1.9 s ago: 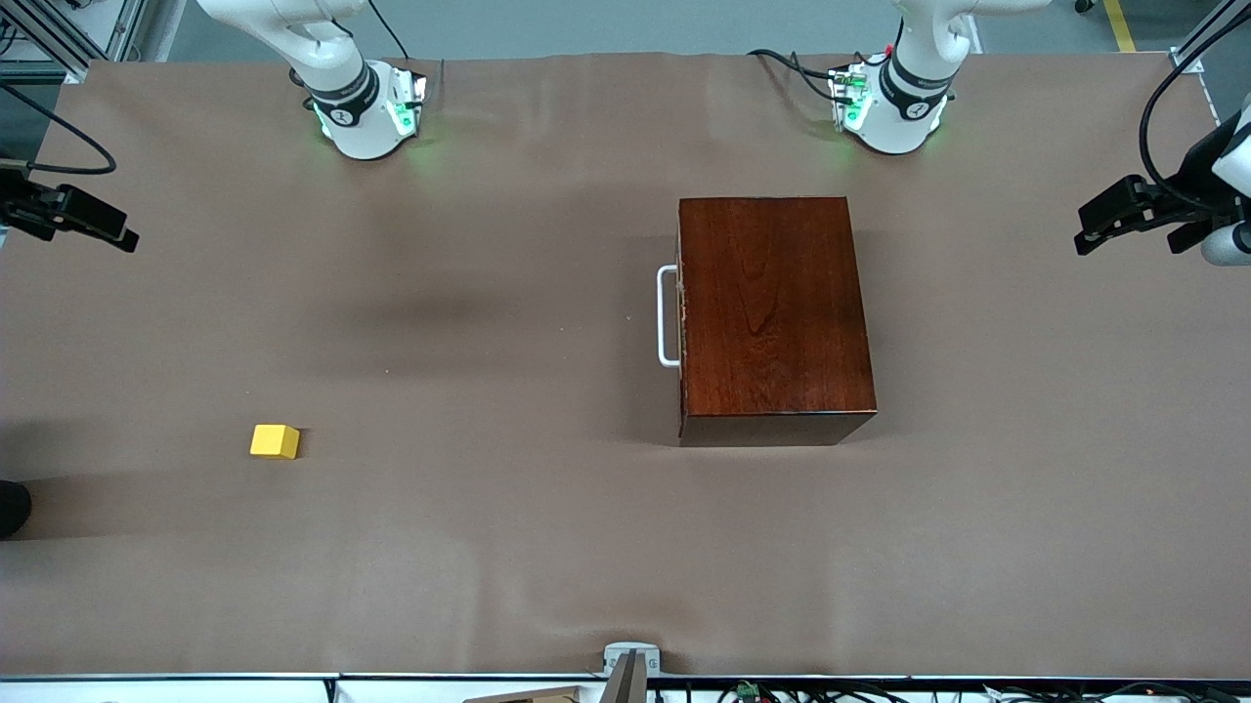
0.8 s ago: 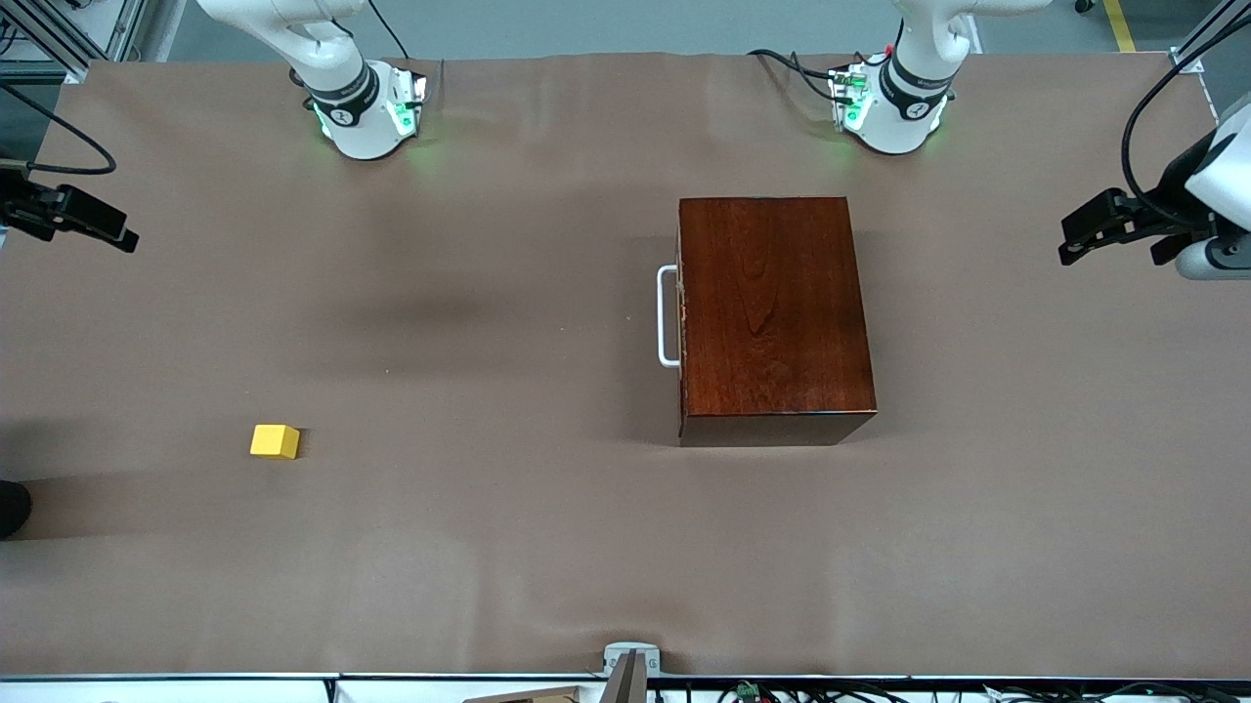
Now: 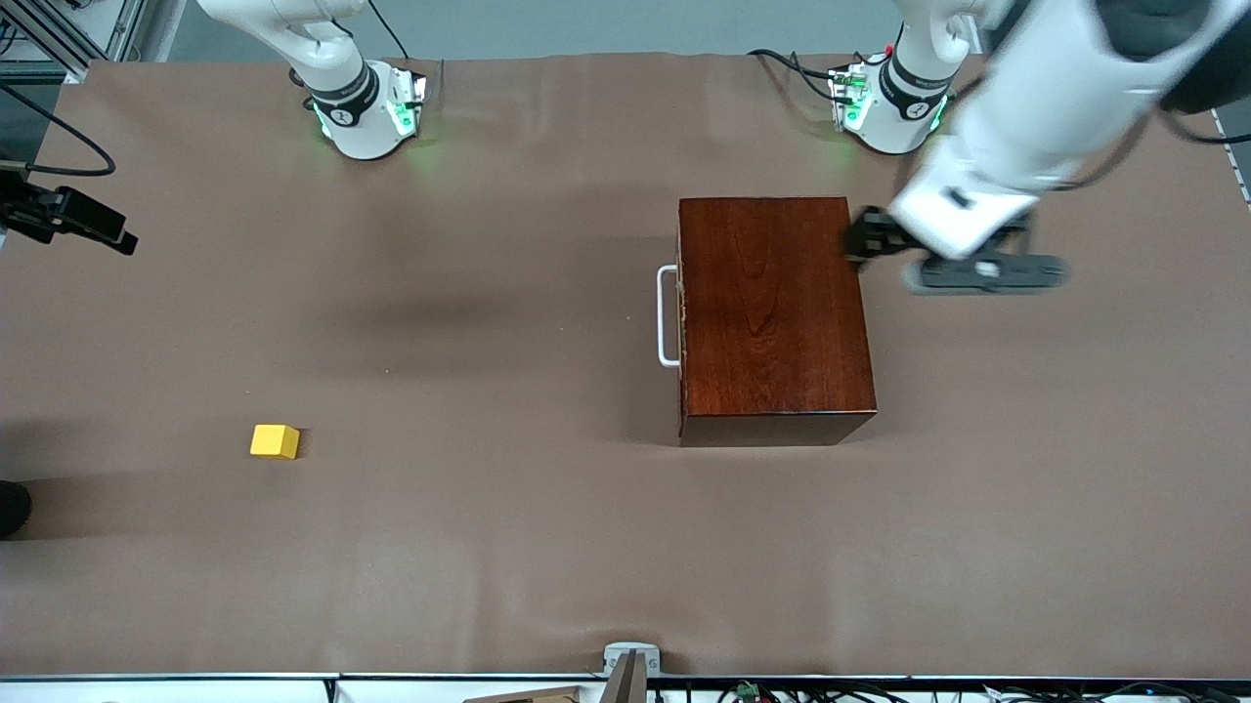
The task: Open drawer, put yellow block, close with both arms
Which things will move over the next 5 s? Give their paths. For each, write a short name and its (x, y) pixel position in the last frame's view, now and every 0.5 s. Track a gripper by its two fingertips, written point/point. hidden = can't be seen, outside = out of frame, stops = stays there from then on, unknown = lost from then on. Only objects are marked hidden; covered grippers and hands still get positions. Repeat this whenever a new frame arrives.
wooden drawer with white handle: (762, 318) (762, 318) (762, 318) (762, 318) (762, 318) (762, 318) (762, 318) (761, 318) (753, 318) (734, 318) (723, 318)
robot's left gripper: (862, 266)/(941, 266) (688, 233)/(762, 234) (585, 233)/(648, 232) (600, 266)/(656, 265) (610, 282)/(662, 288) (621, 298)/(672, 304) (620, 307)/(671, 312) (612, 315)/(664, 316) (599, 320)/(651, 317) (579, 315)/(632, 312) (567, 313)/(620, 310)
robot's right gripper: (55, 236)/(131, 247) (55, 236)/(131, 247) (56, 236)/(131, 247) (55, 237)/(131, 247) (56, 240)/(132, 250) (67, 251)/(141, 262) (98, 301)/(169, 311) (108, 327)/(178, 338) (150, 360)/(215, 370) (187, 403)/(249, 407) (222, 424)/(278, 427)

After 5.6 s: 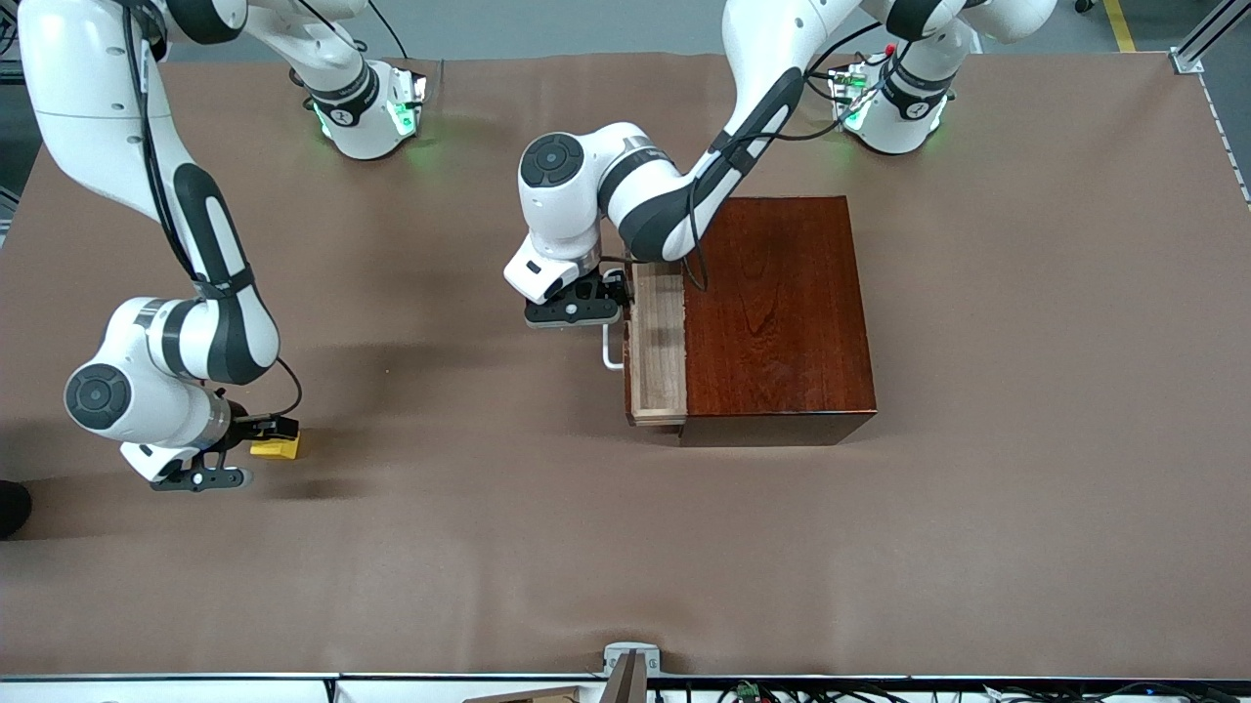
yellow block: (276, 441) (276, 441) (269, 446) (261, 451) (250, 459) (239, 468) (233, 477) (294, 478) (355, 475) (428, 449) (531, 396)
wooden drawer with white handle: (710, 318) (691, 318) (682, 318) stops
robot's left gripper: (553, 317)/(607, 313) (543, 315)/(598, 313) (523, 307)/(578, 308) (518, 305)/(573, 307) (512, 293)/(568, 295) (523, 264)/(585, 263) (677, 228)/(756, 228) (909, 238)/(996, 244) (1033, 268)/(1120, 263) (1045, 277)/(1134, 280) (1054, 277)/(1144, 282)
robot's right gripper: (233, 436)/(287, 433) (243, 440)/(296, 439) (251, 441)/(297, 440) (247, 447)/(278, 445) (226, 466)/(259, 461) (219, 474)/(253, 466) (211, 480)/(245, 468) (268, 492)/(300, 472) (340, 488)/(366, 457) (411, 473)/(429, 437) (526, 410)/(531, 373)

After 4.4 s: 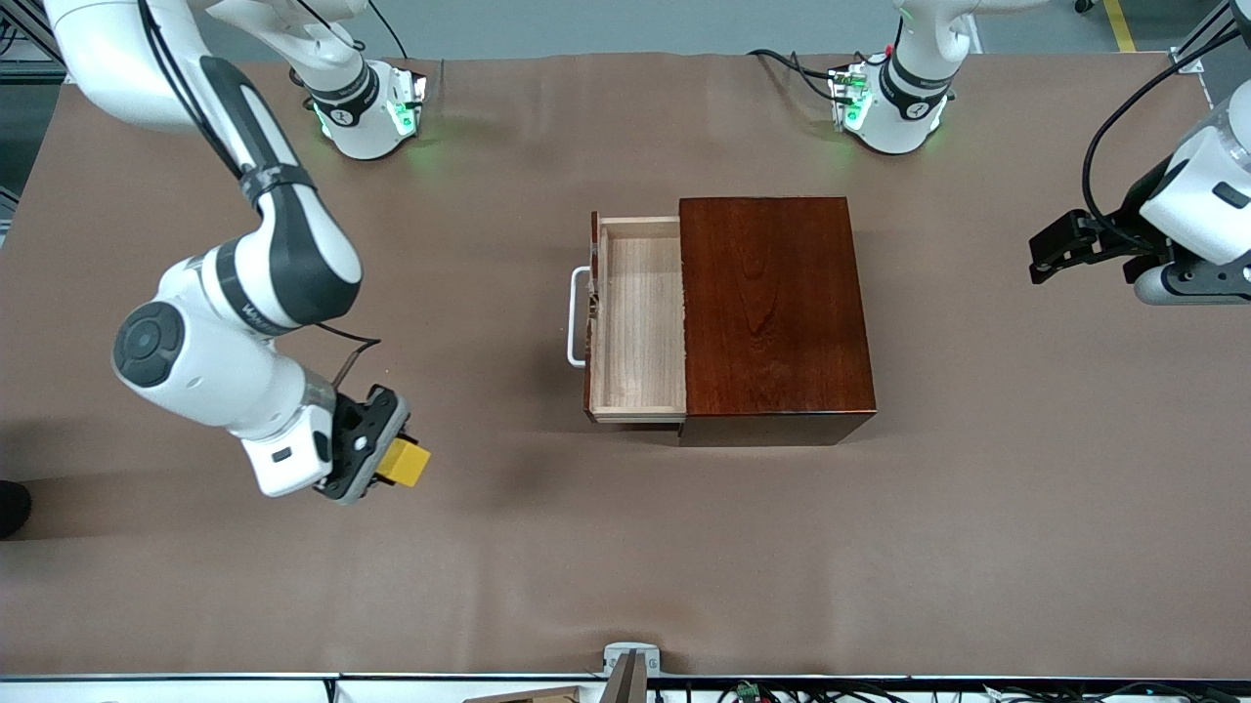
yellow block: (403, 463) (506, 409) (585, 351) (613, 330) (624, 327) stops
robot's left gripper: (1038, 277)/(1126, 276) (1055, 277)/(1144, 282) (1051, 277)/(1140, 282) (1048, 277)/(1138, 282) (1044, 279)/(1132, 284) (1043, 280)/(1131, 285) (1041, 279)/(1129, 285) (1035, 279)/(1123, 285) (1022, 278)/(1110, 286) (970, 267)/(1056, 282) (822, 217)/(898, 249)
robot's right gripper: (391, 479)/(411, 443) (501, 425)/(509, 388) (582, 361)/(580, 326) (612, 340)/(607, 307) (626, 340)/(620, 308) (634, 345)/(628, 314) (638, 348)/(631, 307) (632, 353)/(623, 302) (573, 346)/(576, 289) (371, 437)/(412, 379) (261, 414)/(332, 374)

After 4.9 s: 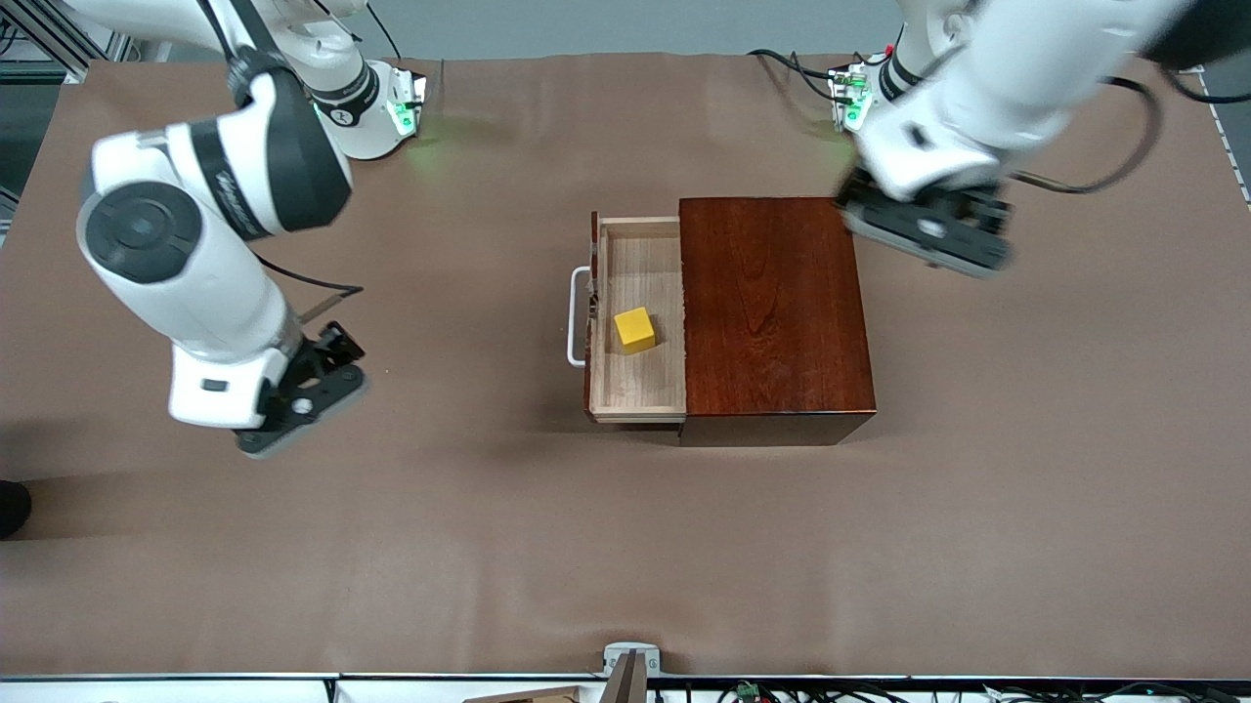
yellow block: (633, 330) (633, 330) (633, 330) (633, 330) (633, 330) (633, 330) (643, 331) (662, 332) hidden hidden hidden
wooden drawer with white handle: (674, 318) (674, 318) (674, 318) (674, 318) (674, 318) (674, 318) (684, 319) (705, 320) (726, 320) (749, 319) (762, 318)
robot's left gripper: (846, 228)/(924, 258) (672, 181)/(718, 237) (547, 211)/(563, 271) (554, 263)/(553, 316) (565, 277)/(563, 329) (580, 284)/(578, 335) (582, 284)/(580, 335) (605, 287)/(604, 339) (647, 292)/(649, 344) (673, 295)/(676, 348) (667, 297)/(672, 349)
robot's right gripper: (274, 420)/(341, 378) (120, 367)/(201, 346) (60, 307)/(141, 300) (46, 266)/(127, 263) (42, 262)/(123, 260) (69, 257)/(145, 261) (64, 252)/(139, 258) stops

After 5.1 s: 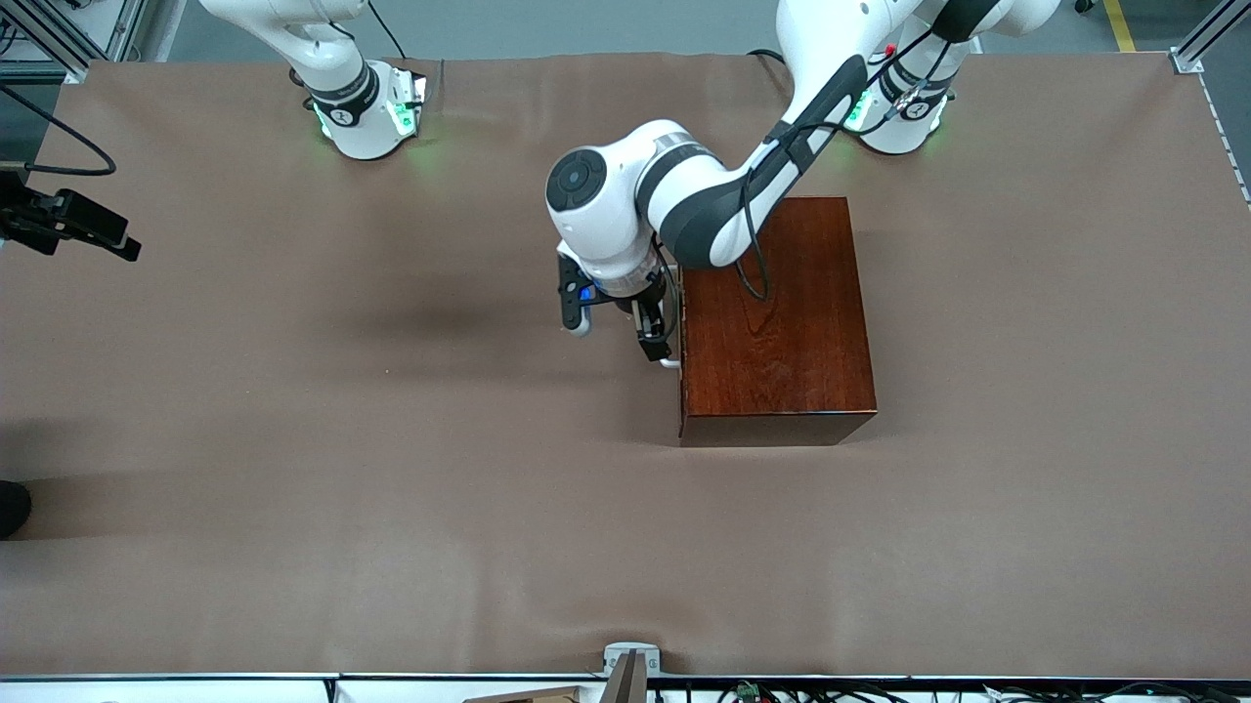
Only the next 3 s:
robot's left gripper: (657, 300)/(665, 351) (617, 276)/(656, 319) (815, 277)/(893, 306) (996, 272)/(1089, 282) (1065, 267)/(1157, 267) (1086, 255)/(1175, 251) (1083, 252)/(1171, 248)

